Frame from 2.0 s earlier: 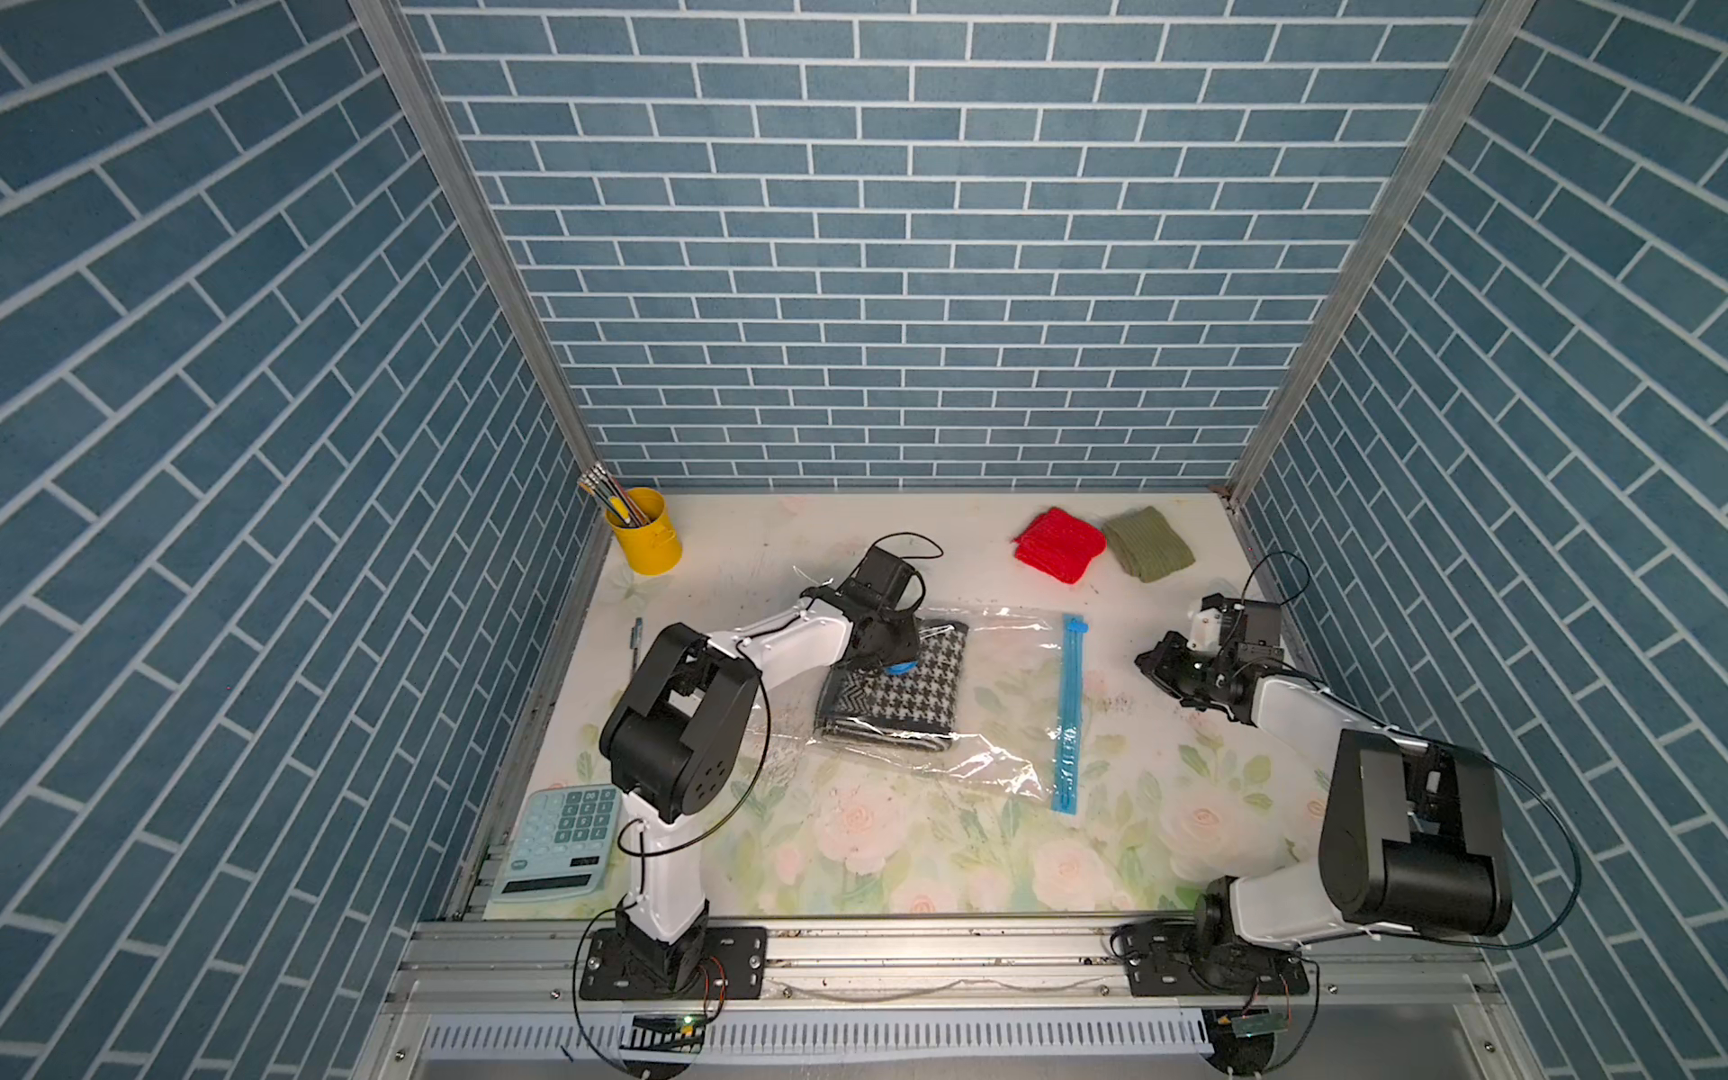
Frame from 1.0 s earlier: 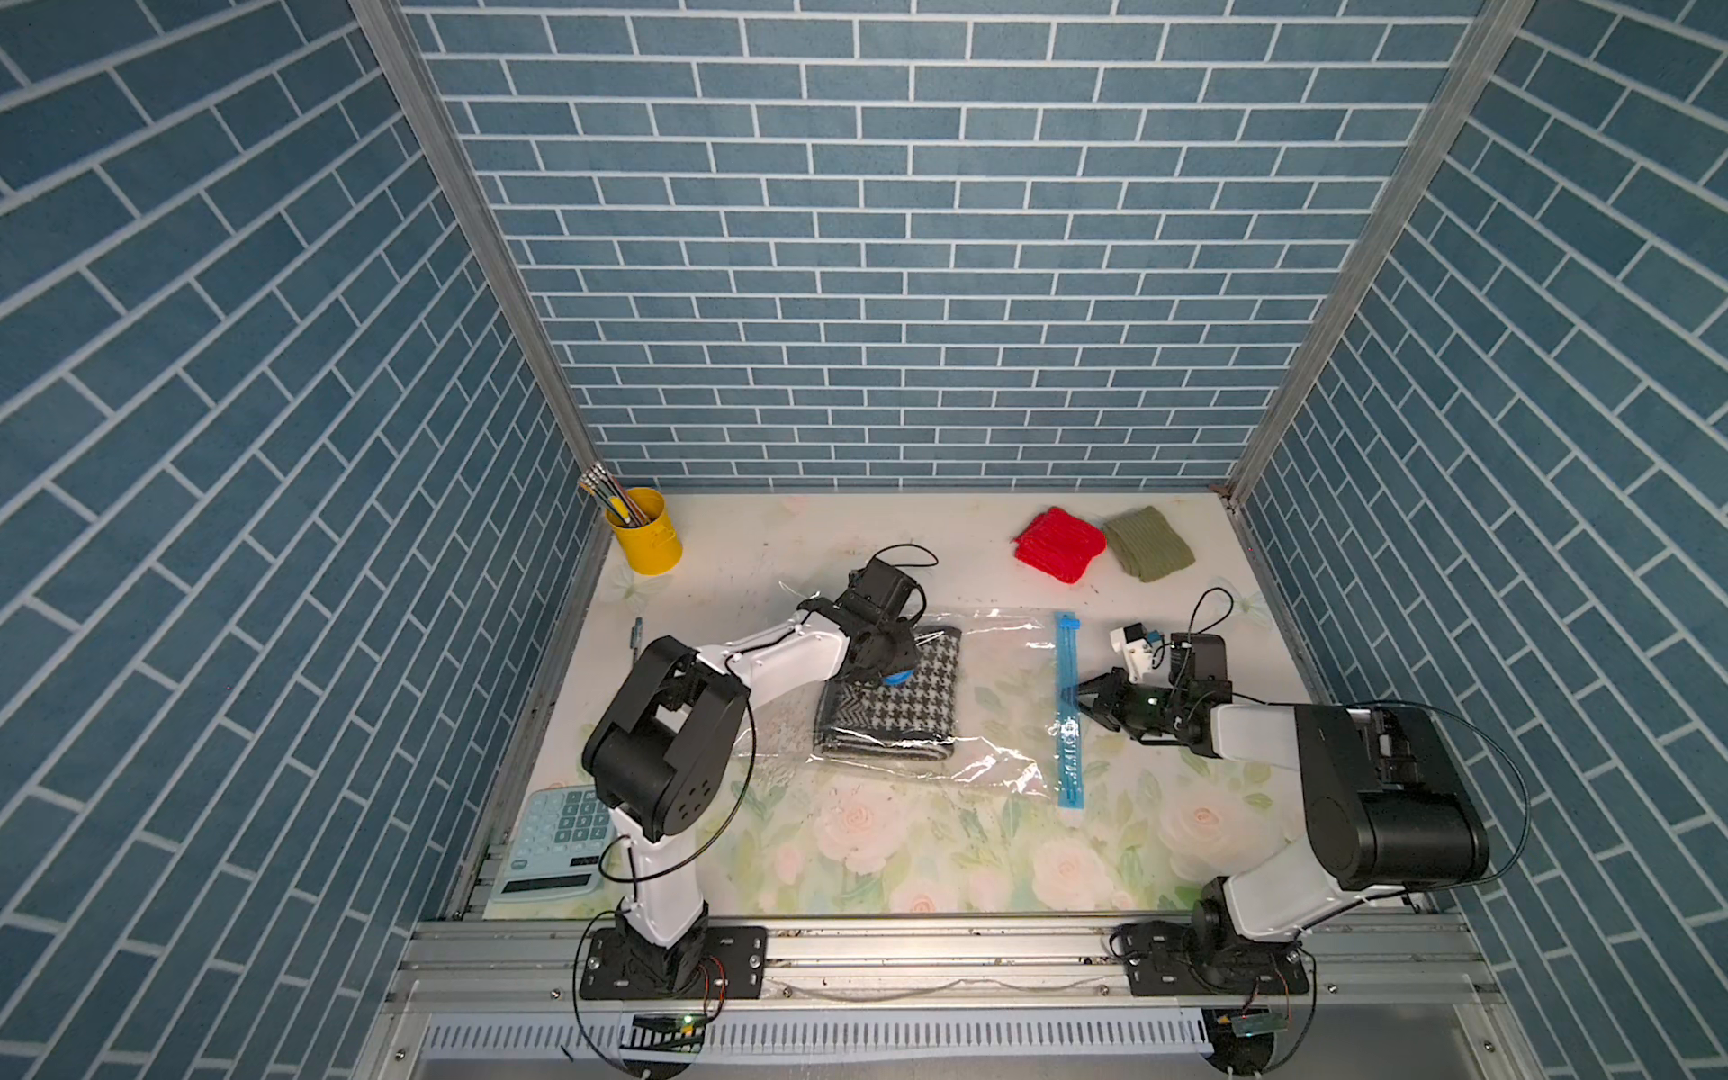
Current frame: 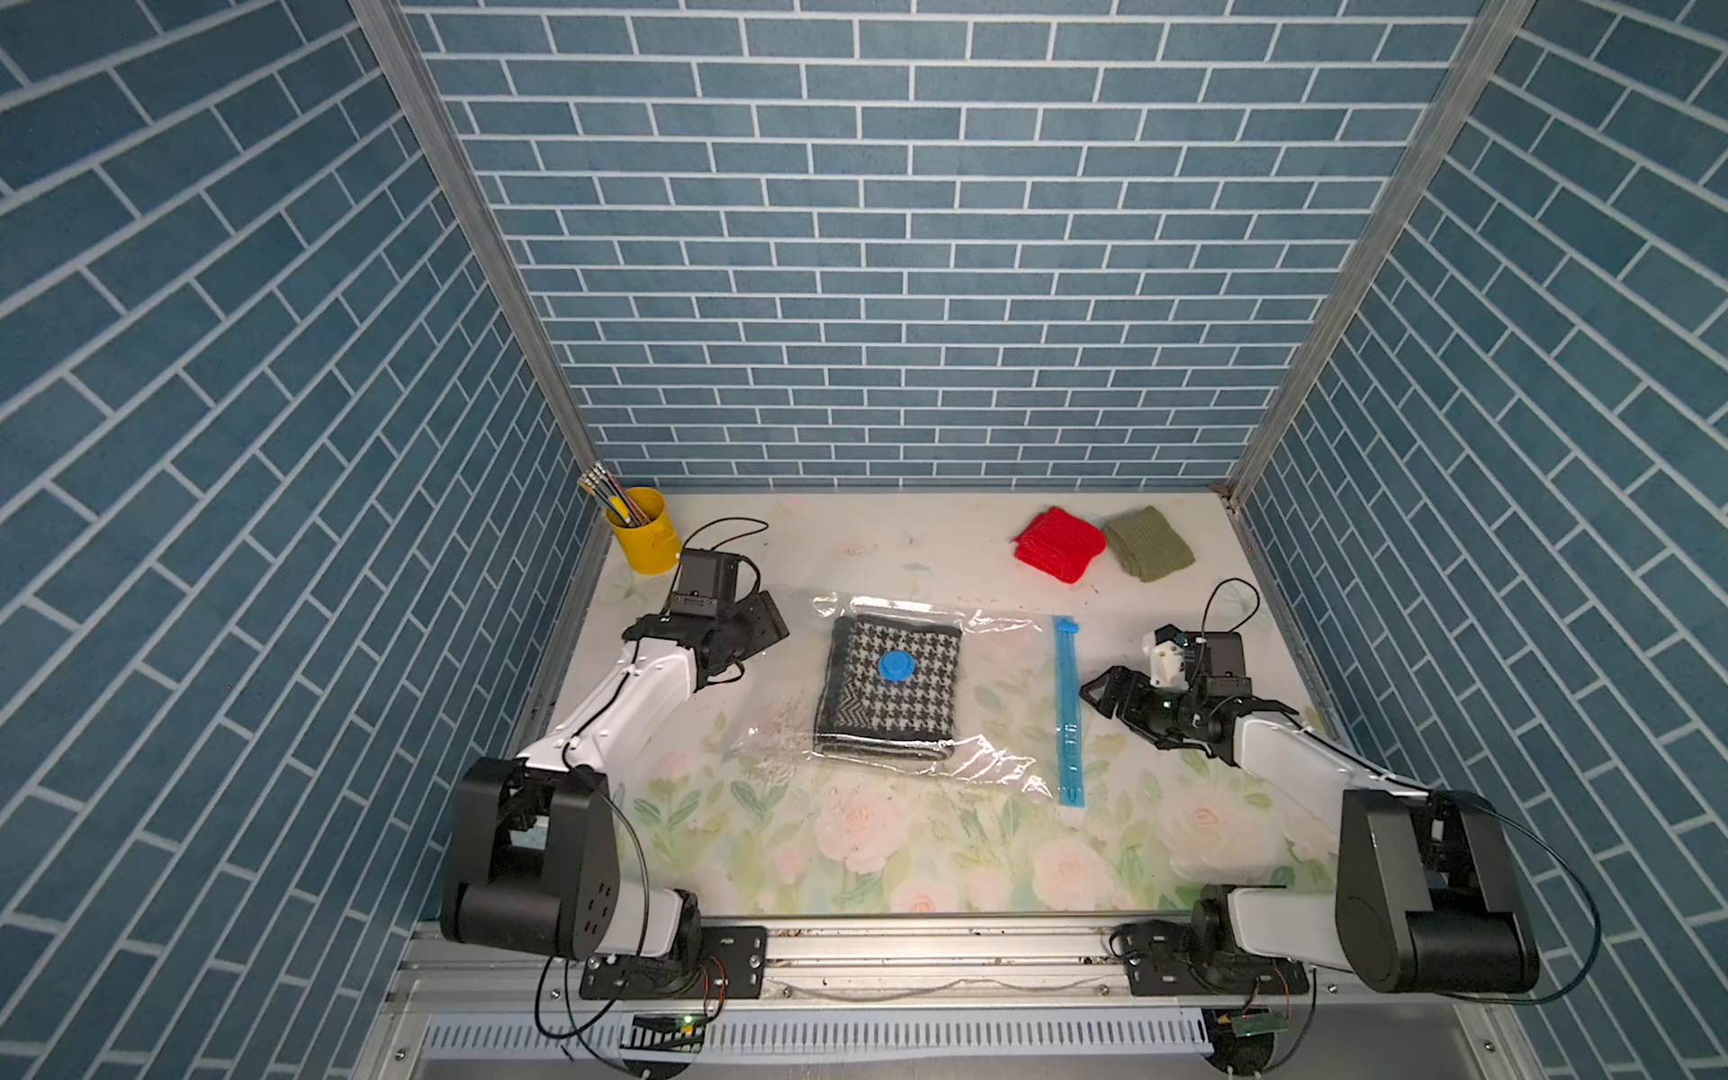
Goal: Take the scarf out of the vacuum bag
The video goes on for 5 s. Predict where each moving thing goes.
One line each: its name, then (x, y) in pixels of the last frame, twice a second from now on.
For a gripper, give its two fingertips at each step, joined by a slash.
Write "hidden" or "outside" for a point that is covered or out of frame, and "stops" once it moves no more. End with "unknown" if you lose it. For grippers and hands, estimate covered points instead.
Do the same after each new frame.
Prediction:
black-and-white houndstooth scarf: (888, 686) (888, 686) (888, 686) (886, 686) (886, 686) (888, 684) (922, 659) (964, 650) (982, 649) (1001, 648) (980, 667)
clear vacuum bag with blue zipper: (915, 691) (915, 691) (915, 691) (913, 691) (913, 691) (913, 689) (931, 663) (953, 632) (955, 614) (958, 595) (925, 641)
robot's left gripper: (738, 641)/(780, 618) (718, 683)/(758, 656) (746, 688)/(774, 667) (766, 679)/(768, 678) (766, 679)/(767, 678) (766, 676)/(767, 675) (808, 606)/(809, 605) (924, 536)/(925, 536) (973, 496)/(974, 496) (918, 499)/(920, 499) (785, 604)/(789, 603)
robot's right gripper: (1082, 692)/(1119, 713) (1071, 715)/(1103, 738) (1068, 724)/(1096, 749) (1065, 732)/(1085, 753) (1062, 727)/(1072, 741) (1064, 725)/(1064, 725) (1077, 715)/(1078, 716) (1063, 704)/(1064, 704) (1047, 700)/(1048, 700) stops

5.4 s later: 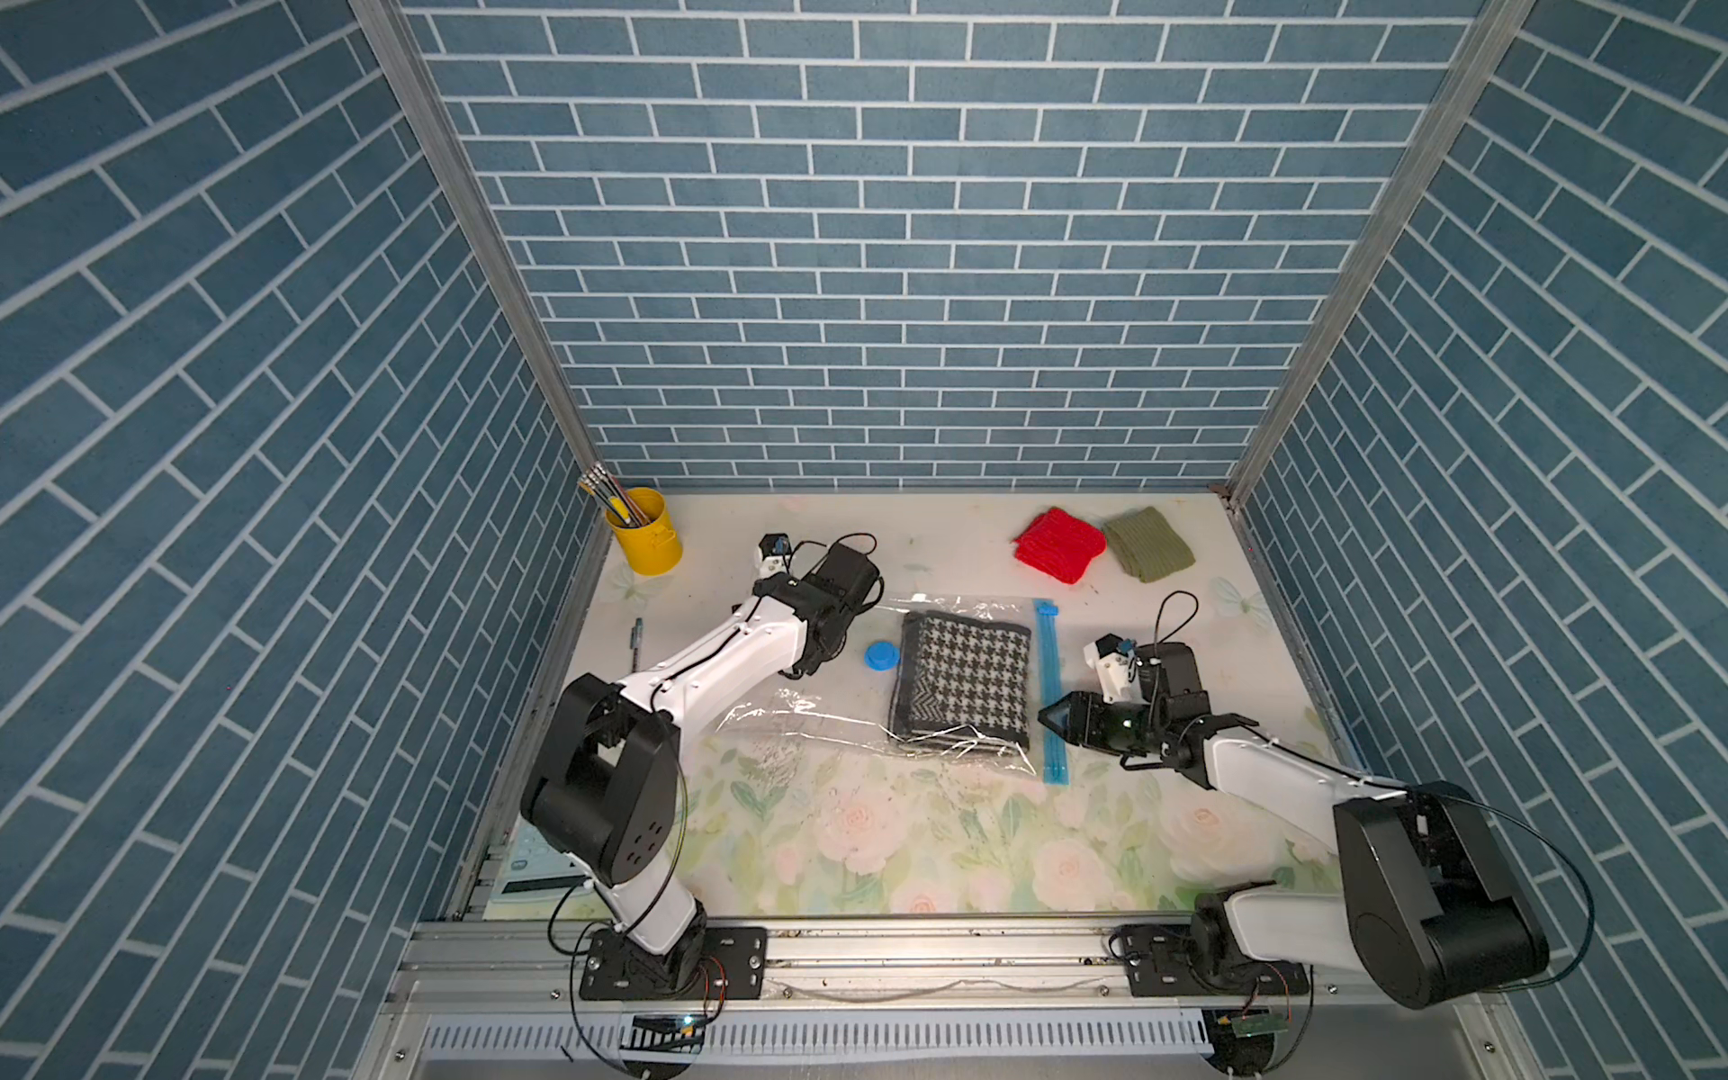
robot's left gripper: (732, 626)/(774, 621) (846, 625)/(847, 624) (872, 641)/(879, 639) (866, 646)/(892, 638) (875, 653)/(881, 652) (872, 665)/(881, 662) stops
robot's right gripper: (1041, 716)/(1062, 722) (1088, 702)/(1089, 702) (1070, 700)/(1070, 700) (1050, 710)/(1051, 710) (1043, 700)/(1044, 700) (1030, 701)/(1042, 713) stops

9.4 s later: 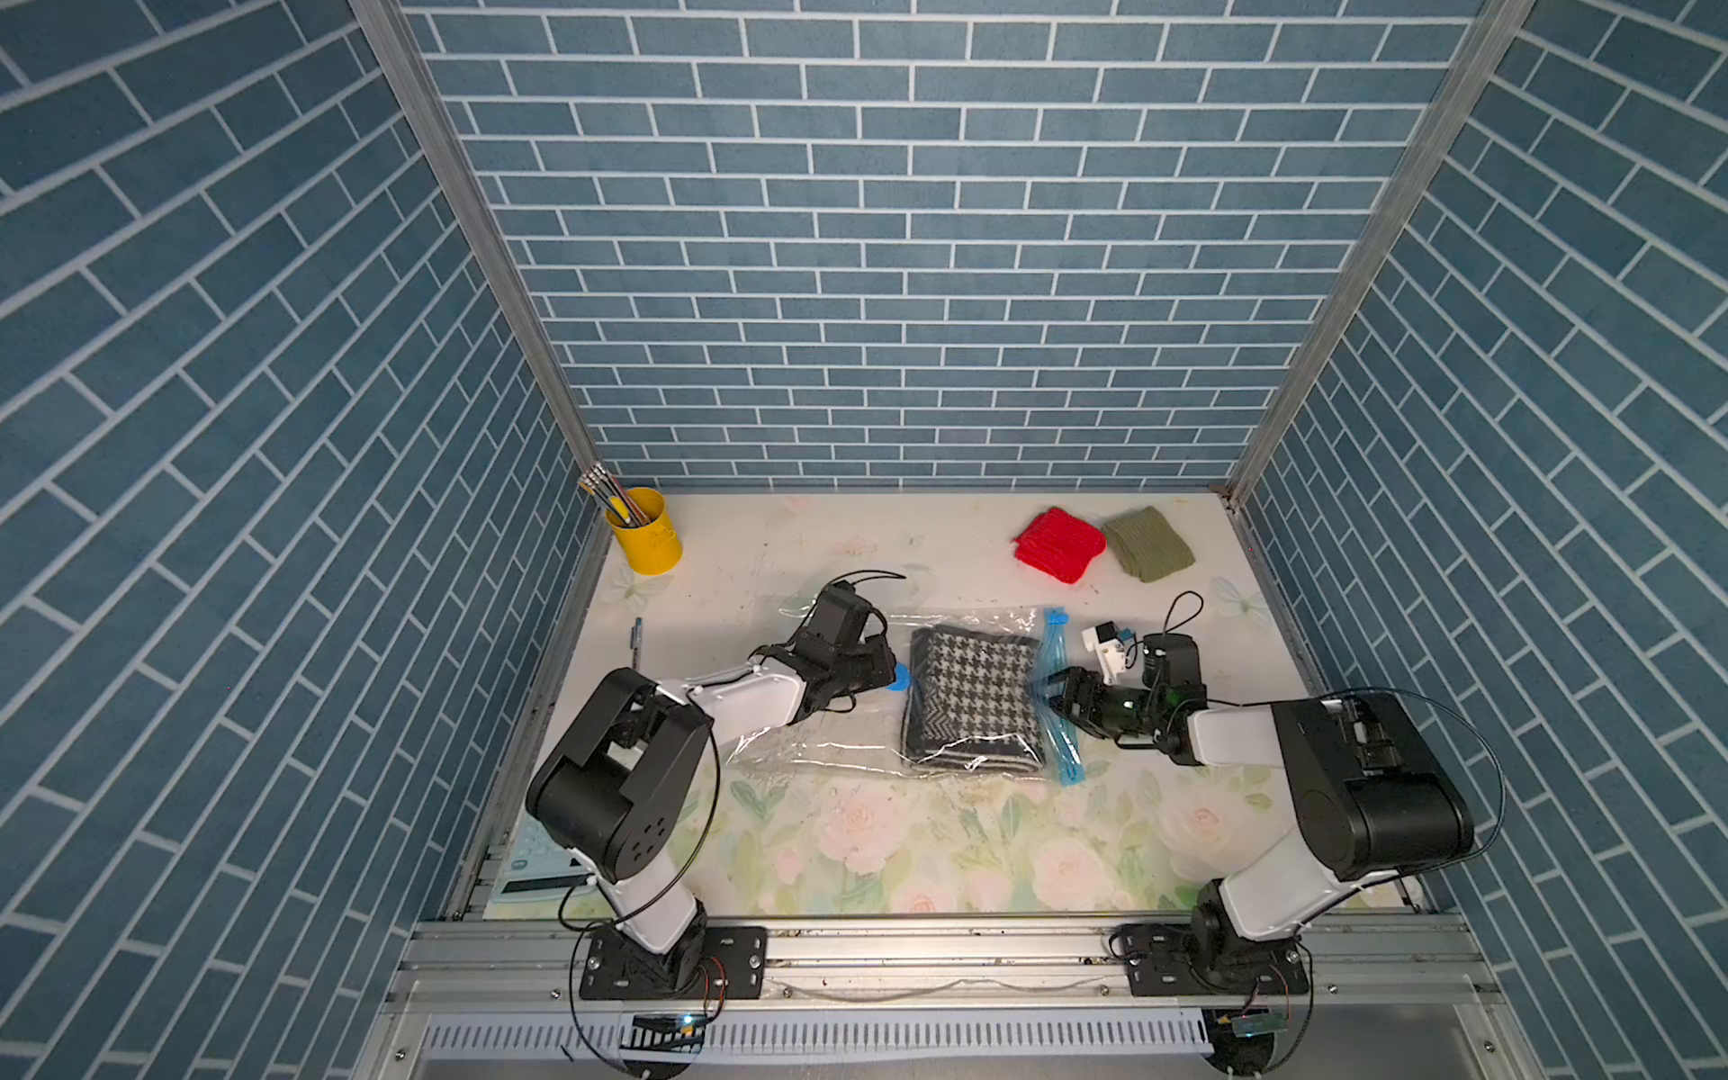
robot's right gripper: (1026, 688)/(1048, 703) (1026, 689)/(1048, 704) (1027, 688)/(1048, 703) (1029, 687)/(1050, 702) (1029, 687)/(1051, 701) (1029, 689)/(1050, 703) (1032, 692)/(1055, 706) (1031, 693)/(1051, 704) (1010, 694)/(1028, 704) (1000, 683)/(1012, 696) (992, 683)/(1001, 694)

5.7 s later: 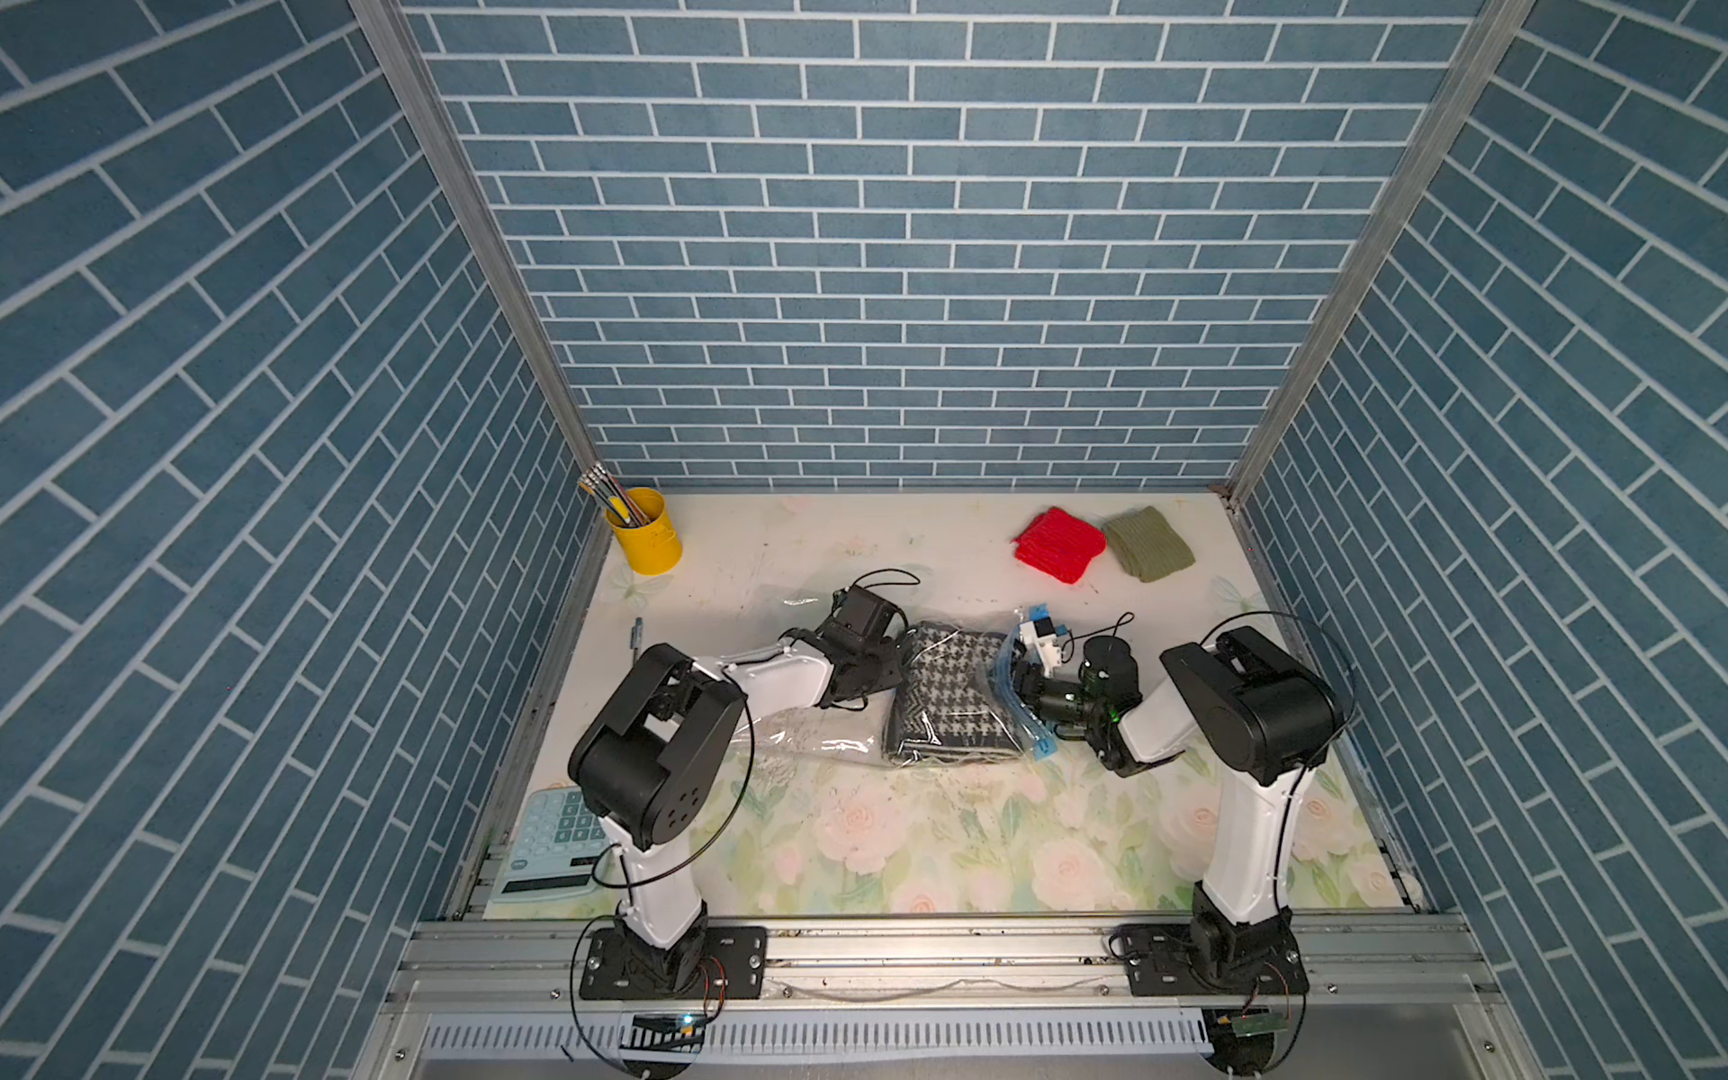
black-and-white houndstooth scarf: (956, 691) (947, 691) (959, 691) (980, 689) (994, 691) stops
robot's right gripper: (967, 680)/(975, 692) (955, 685)/(956, 687) (976, 684)/(978, 686) (999, 688)/(1003, 689) (1017, 692)/(1021, 693) (1017, 692)/(1021, 694) (1016, 693)/(1020, 694) (1016, 693)/(1020, 694) (1021, 694)/(1024, 695) (1037, 696)/(1041, 698) (1023, 698)/(1027, 700)

